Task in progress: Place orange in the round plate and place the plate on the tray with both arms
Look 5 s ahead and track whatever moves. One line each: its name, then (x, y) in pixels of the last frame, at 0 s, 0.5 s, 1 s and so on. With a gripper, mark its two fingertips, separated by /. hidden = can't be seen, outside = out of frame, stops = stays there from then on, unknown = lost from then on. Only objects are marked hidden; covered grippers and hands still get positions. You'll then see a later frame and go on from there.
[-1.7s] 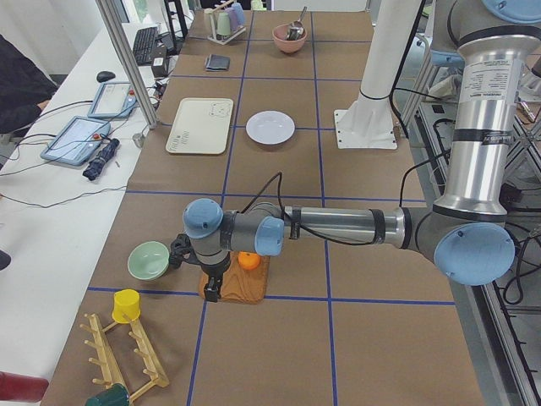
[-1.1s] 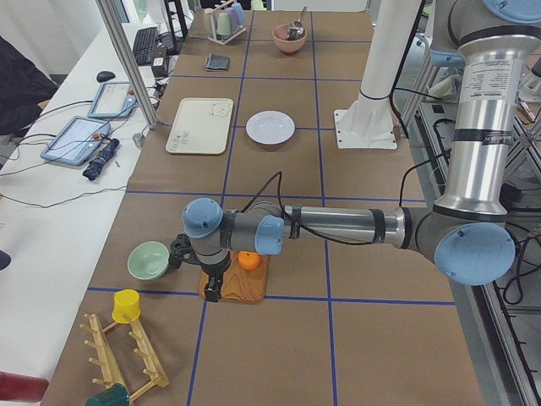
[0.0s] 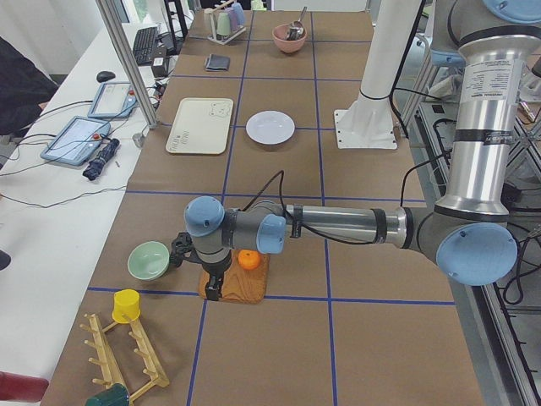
orange: (249, 259) (249, 259) (249, 259) (249, 259) (249, 259) (248, 255) (244, 237) (240, 219) (247, 182) (255, 143) (262, 120)
robot's left gripper: (218, 295)/(227, 266) (215, 288)/(224, 259) (210, 261)/(221, 235) (224, 254)/(230, 230) (232, 264)/(238, 241) (242, 269)/(247, 245) (248, 268)/(252, 249) (241, 235)/(244, 218) (239, 156)/(238, 143) (260, 123)/(257, 112) (266, 128)/(263, 118)
robot's right gripper: (267, 5)/outside (266, 5)/outside (262, 5)/outside (262, 7)/(263, 0) (260, 6)/(261, 1) (260, 6)/(261, 1) (260, 7)/(261, 2) (259, 9)/(260, 6) (251, 18)/(252, 15) (241, 33)/(245, 30) (239, 46)/(245, 44)

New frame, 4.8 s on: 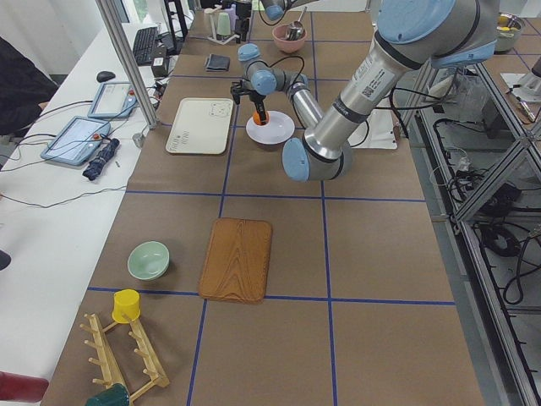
orange: (260, 118) (264, 123) (268, 129) (268, 129) (269, 129) hidden hidden hidden hidden (269, 129) (269, 129)
robot's left gripper: (264, 125)/(261, 115) (271, 131)/(268, 122) (270, 134)/(268, 124) (268, 131)/(265, 117) (242, 126)/(241, 111) (216, 144)/(218, 126) (210, 167)/(212, 148) (207, 174)/(210, 156) (206, 177)/(210, 158) (206, 181)/(210, 163) (206, 182)/(210, 164)
robot's right gripper: (239, 42)/(244, 40) (240, 49)/(245, 47) (240, 51)/(245, 50) (241, 54)/(246, 52) (248, 72)/(253, 70) (258, 88)/(263, 89) (264, 95)/(269, 98) (270, 101)/(274, 103) (273, 107)/(277, 109) (273, 109)/(278, 113) (274, 112)/(278, 115)

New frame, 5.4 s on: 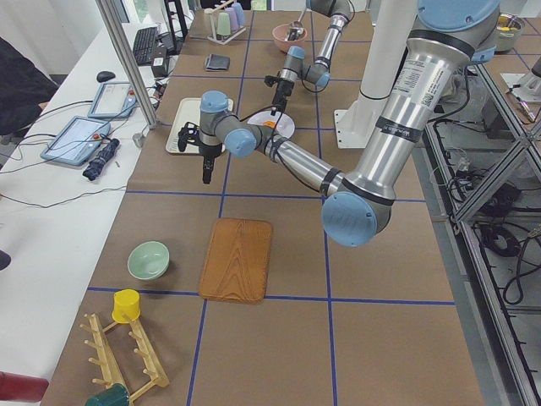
orange: (269, 129) (268, 129) (261, 128) (247, 126) (223, 122) (199, 118) stops
white round plate: (270, 127) (270, 127) (265, 125) (253, 123) (230, 119) (208, 115) stops
robot's left gripper: (207, 183)/(210, 165) (207, 184)/(210, 166) (207, 184)/(210, 165) (207, 183)/(210, 164) (208, 183)/(210, 165) (208, 185)/(210, 167) (207, 187)/(210, 169) (207, 187)/(210, 168) (207, 185)/(210, 166) (203, 208)/(212, 188) (209, 265)/(219, 240)
robot's right gripper: (273, 114)/(278, 118) (271, 116)/(277, 119) (271, 119)/(272, 119) (260, 110)/(261, 111) (232, 101)/(233, 102) (214, 105)/(216, 106) (214, 107)/(217, 108) (216, 92)/(227, 89) (228, 54)/(236, 49) (250, 20)/(252, 13) (263, 5)/outside

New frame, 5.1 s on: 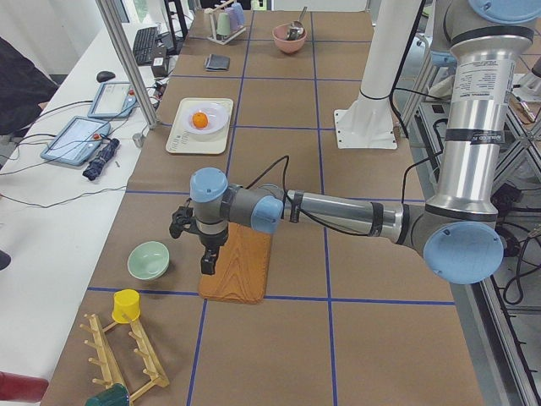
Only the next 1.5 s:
robot's left gripper: (212, 274)/(221, 248) (231, 298)/(237, 269) stops

